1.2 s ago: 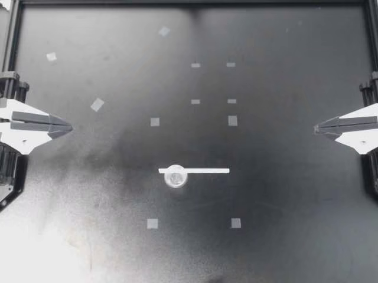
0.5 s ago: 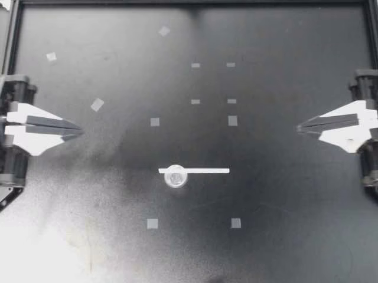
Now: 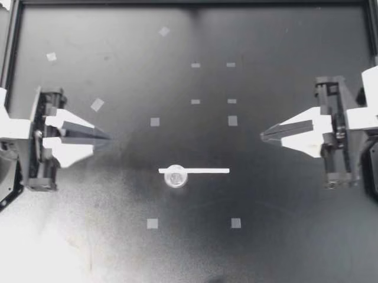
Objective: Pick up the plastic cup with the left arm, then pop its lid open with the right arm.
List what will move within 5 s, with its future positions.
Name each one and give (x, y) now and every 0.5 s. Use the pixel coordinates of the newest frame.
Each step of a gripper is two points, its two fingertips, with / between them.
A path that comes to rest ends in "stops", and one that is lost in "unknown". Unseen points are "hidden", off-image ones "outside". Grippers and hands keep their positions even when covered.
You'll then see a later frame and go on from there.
clear plastic cup: (176, 176) (176, 176) (176, 176) (176, 176) (176, 176) (176, 176) (176, 176) (178, 176) (178, 177) (180, 174) (176, 161)
clear plastic lid: (176, 176) (176, 176) (176, 176) (176, 176) (176, 176) (176, 176) (177, 176) (181, 176) (183, 176) (185, 173) (179, 161)
robot's left gripper: (104, 130)/(102, 145) (126, 138)/(125, 161) (147, 150)/(146, 178) (151, 161)/(151, 187) (159, 162)/(159, 189) (164, 163)/(165, 190) (167, 164)/(167, 190) (171, 163)/(172, 190) (173, 166)/(174, 189) (174, 171)/(174, 182) (168, 148)/(168, 162)
robot's right gripper: (271, 131)/(271, 131) (243, 140)/(243, 140) (217, 152)/(217, 152) (201, 163)/(201, 163) (190, 167)/(190, 167) (189, 169)/(189, 169) (186, 171)/(186, 171) (189, 172)/(189, 172) (189, 173)/(189, 173) (191, 170)/(191, 170) (209, 164)/(217, 149)

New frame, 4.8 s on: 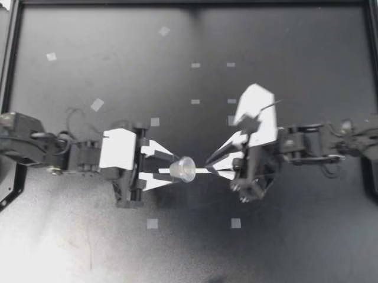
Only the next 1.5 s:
clear plastic cup: (183, 169) (165, 149) stops
clear plastic lid: (187, 169) (167, 149) (145, 162) hidden
robot's left gripper: (177, 162)/(176, 174) (158, 142)/(159, 156) (162, 143)/(162, 156) (163, 146)/(163, 159)
robot's right gripper: (209, 168)/(214, 153) (206, 154)/(200, 149) (196, 158)/(184, 148) (236, 150)/(211, 121)

